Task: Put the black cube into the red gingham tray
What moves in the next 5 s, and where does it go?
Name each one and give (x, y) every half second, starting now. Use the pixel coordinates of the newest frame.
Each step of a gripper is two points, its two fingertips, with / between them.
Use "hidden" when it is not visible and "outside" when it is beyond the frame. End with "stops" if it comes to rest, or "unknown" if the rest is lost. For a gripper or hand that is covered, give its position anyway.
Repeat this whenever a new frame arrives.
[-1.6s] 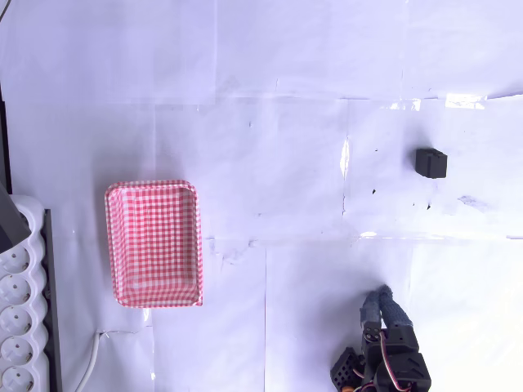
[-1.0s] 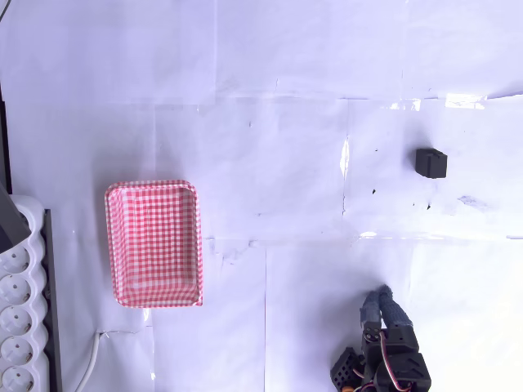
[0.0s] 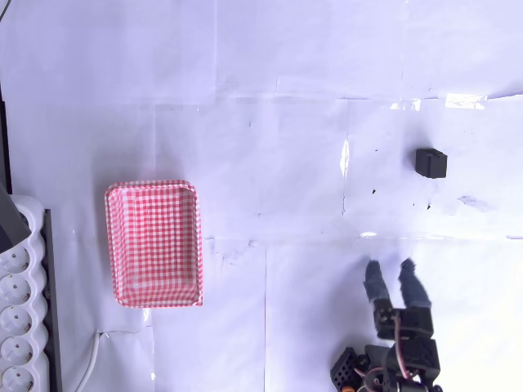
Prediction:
black cube: (431, 163) (431, 163) (431, 163) (431, 163) (431, 163) (431, 163) (431, 163) (431, 163) (436, 157) (367, 204) (248, 256)
robot gripper: (373, 262)/(408, 261) (370, 241)/(424, 237) (366, 219)/(440, 214) (367, 198)/(450, 192) (372, 177)/(454, 171) (377, 161)/(456, 156) (385, 150)/(455, 149) (415, 140)/(454, 144) (418, 136)/(454, 139) (351, 188)/(379, 185) (231, 254)/(258, 237)

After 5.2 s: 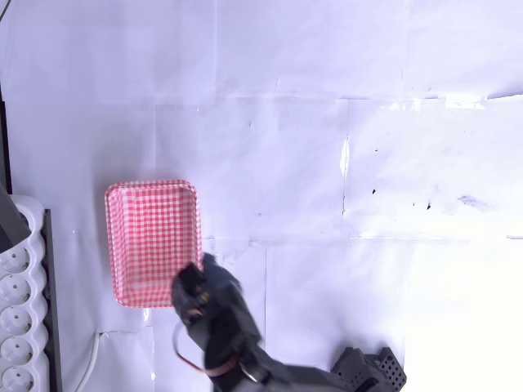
black cube: (197, 277) (168, 262) (140, 247) stops
robot gripper: (179, 280)/(208, 256) (157, 274)/(186, 240) (135, 267)/(164, 224) (122, 288)/(168, 231) (307, 275)/(333, 253) (381, 269)/(395, 263) (377, 284)/(388, 279) (375, 292)/(385, 287) stops

